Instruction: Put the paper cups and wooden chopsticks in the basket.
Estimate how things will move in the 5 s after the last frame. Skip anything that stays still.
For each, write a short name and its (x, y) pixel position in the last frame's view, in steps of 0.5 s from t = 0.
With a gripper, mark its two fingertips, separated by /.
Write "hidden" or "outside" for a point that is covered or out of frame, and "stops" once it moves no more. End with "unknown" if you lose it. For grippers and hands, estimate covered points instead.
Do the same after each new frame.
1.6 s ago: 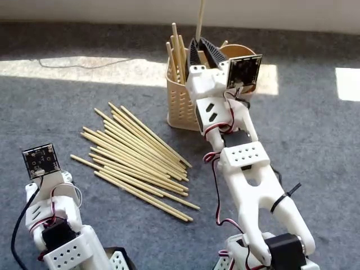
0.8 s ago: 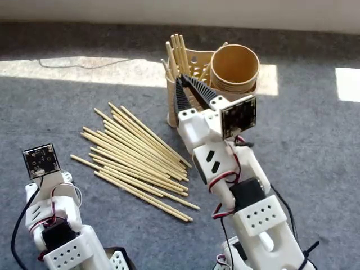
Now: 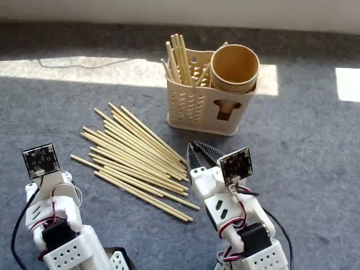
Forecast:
wooden chopstick: (141, 196) (141, 196) (141, 196) (141, 196) (141, 196) (141, 196) (142, 195) (137, 191) (134, 173) (135, 128) (147, 85)
left gripper: (48, 190)/(55, 189) (59, 171)/(65, 172) (69, 152)/(75, 154) (89, 162)/(94, 168) (109, 171)/(112, 182) (129, 181)/(130, 196) (135, 183)/(136, 195) (133, 185)/(134, 192) (128, 172)/(130, 177) (130, 126)/(134, 131) (144, 77)/(149, 80)
right gripper: (189, 143)/(194, 141) (210, 143)/(215, 142) (231, 144)/(235, 143) (233, 143)/(238, 143) (235, 142)/(240, 142) (238, 142)/(242, 142) stops

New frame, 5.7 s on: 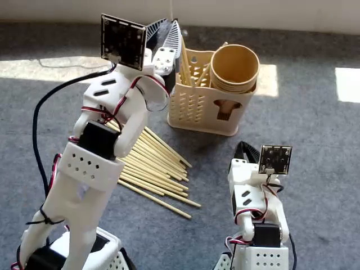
wooden chopstick: (172, 40) (181, 42) (180, 66) (180, 75) stops
wooden chopstick: (144, 194) (144, 194) (144, 194) (144, 194) (144, 194) (144, 194) (144, 194) (144, 194) (144, 190) (141, 194) (141, 183)
left gripper: (168, 19)/(176, 20) (178, 24)/(186, 25) (167, 42)/(182, 46) (141, 76)/(157, 86) (128, 132)/(137, 147) (136, 175)/(138, 190) (143, 188)/(144, 203) (149, 188)/(148, 201) (152, 187)/(151, 195) (150, 192)/(150, 198) (151, 182)/(151, 188)
right gripper: (240, 142)/(244, 141) (240, 142)/(244, 141) (240, 142)/(244, 141) (240, 142)/(244, 141) (245, 142)/(249, 142) (249, 142)/(252, 141) stops

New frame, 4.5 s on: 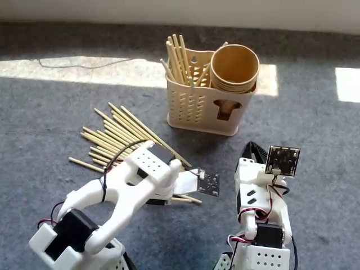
wooden chopstick: (141, 194) (141, 183) hidden (168, 80) (175, 52) (181, 31) (175, 27) (177, 55) (179, 78) stops
left gripper: (150, 192)/(150, 198) (151, 182)/(151, 188) (152, 143)/(155, 148) (167, 82)/(172, 86) (176, 34)/(185, 38) (178, 8)/(187, 10) (170, 5)/(179, 5) (165, 23)/(182, 24) (152, 47)/(171, 51) (136, 82)/(151, 92) (138, 137)/(147, 152)

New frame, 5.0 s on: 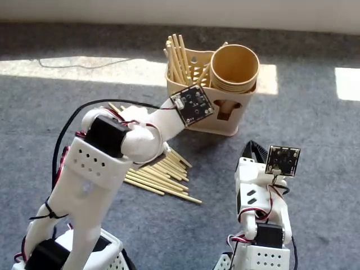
wooden chopstick: (116, 176) (116, 176) (117, 175) (117, 175) (118, 174) (116, 177) (109, 187) (106, 184) (106, 175) hidden (142, 98)
wooden chopstick: (152, 185) (152, 185) (153, 184) (153, 183) (154, 182) (153, 183) (152, 185) (151, 176) (151, 160) (154, 113) (154, 53)
wooden chopstick: (136, 172) (136, 172) (136, 171) (136, 171) (137, 170) (137, 172) (137, 179) (137, 182) stops
left gripper: (138, 137)/(147, 152) (132, 158)/(137, 174) (133, 165)/(136, 180) (135, 168)/(137, 182) (137, 172)/(138, 185) (138, 175)/(139, 185) (138, 183)/(138, 190) (132, 176)/(133, 183) (129, 163)/(131, 169) (137, 123)/(142, 129) (147, 59)/(159, 64)

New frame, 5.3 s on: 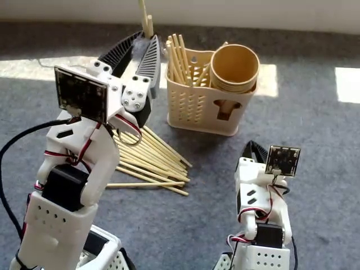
wooden chopstick: (148, 66) (162, 49) (180, 54) (188, 72) (189, 81) stops
wooden chopstick: (148, 35) (159, 22) (179, 32) hidden (175, 86) stops
left gripper: (143, 31)/(156, 35) (154, 15)/(167, 18) (176, 21)/(187, 24) (183, 43)/(201, 49) (146, 66)/(169, 71) (121, 102)/(143, 106) (110, 132)/(130, 137) (111, 146)/(128, 156) (112, 161)/(127, 175) (118, 169)/(128, 186) (122, 172)/(129, 189)
right gripper: (249, 141)/(253, 141) (247, 141)/(251, 140) (247, 141)/(250, 140) (247, 141)/(250, 140) (247, 141)/(250, 140) (251, 141)/(254, 141) (254, 150)/(258, 149) (253, 170)/(258, 170) (253, 190)/(258, 190) stops

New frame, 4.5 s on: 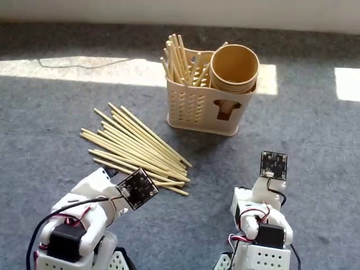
wooden chopstick: (137, 184) (137, 184) (137, 184) (137, 184) (137, 184) (136, 182) (136, 176) (138, 164) (140, 158) hidden hidden
wooden chopstick: (143, 164) (143, 164) (143, 164) (143, 164) (143, 164) (142, 164) (142, 164) (141, 161) (136, 172) (134, 162) (135, 146)
left gripper: (118, 169)/(128, 186) (122, 172)/(129, 189) (125, 175)/(130, 192) (129, 176)/(132, 192) (132, 176)/(135, 191) (132, 170)/(137, 185) (132, 166)/(137, 178) (133, 160)/(136, 167) (139, 155)/(141, 162) (136, 144)/(138, 151) (132, 112)/(136, 117)

